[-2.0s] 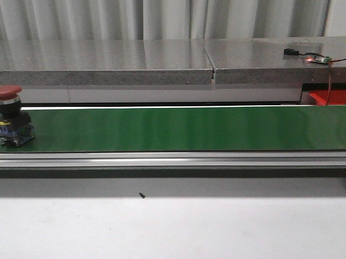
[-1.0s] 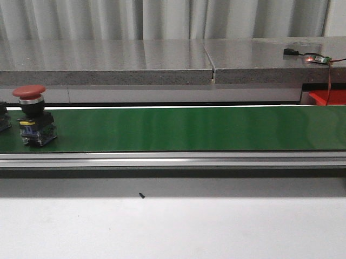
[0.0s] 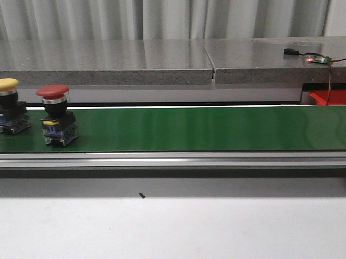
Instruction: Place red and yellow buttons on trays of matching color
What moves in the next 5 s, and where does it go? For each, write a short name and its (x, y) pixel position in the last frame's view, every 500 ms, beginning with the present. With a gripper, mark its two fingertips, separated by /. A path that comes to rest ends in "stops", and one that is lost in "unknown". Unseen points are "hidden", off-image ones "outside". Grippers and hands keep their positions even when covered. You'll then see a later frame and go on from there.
red push button: (57, 115) (69, 115) (80, 115) (92, 115) (103, 115) (119, 108) (166, 76) (212, 44) (320, 23) hidden hidden
yellow push button: (10, 107) (19, 107) (29, 106) (39, 106) (49, 106) (57, 106) (66, 106) (74, 106) (84, 106) (93, 106) (101, 105)
robot's right gripper: outside outside (278, 32)/(278, 32) (155, 43)/(199, 42) (100, 88)/(146, 78) (83, 106)/(125, 95) (98, 100)/(123, 94) (181, 26)/(204, 25) (316, 2)/(341, 3) outside outside

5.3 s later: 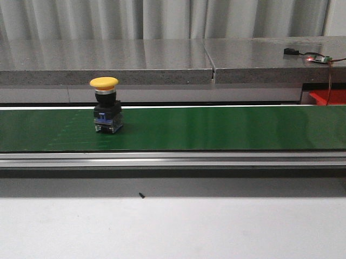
yellow push button: (106, 105) (115, 105) (126, 105) (137, 105) (146, 105) (156, 105) (167, 105) (178, 105) (194, 94) (212, 80) (229, 66)
robot's right gripper: outside outside outside outside outside outside outside/(345, 4) (203, 82)/(241, 79) (171, 88)/(208, 84) (181, 101)/(199, 97) (203, 64)/(225, 63)

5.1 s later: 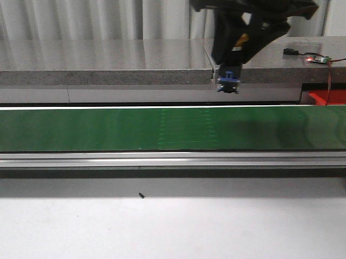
robot's right gripper: (219, 57)/(242, 56) outside outside outside outside outside outside outside outside outside outside

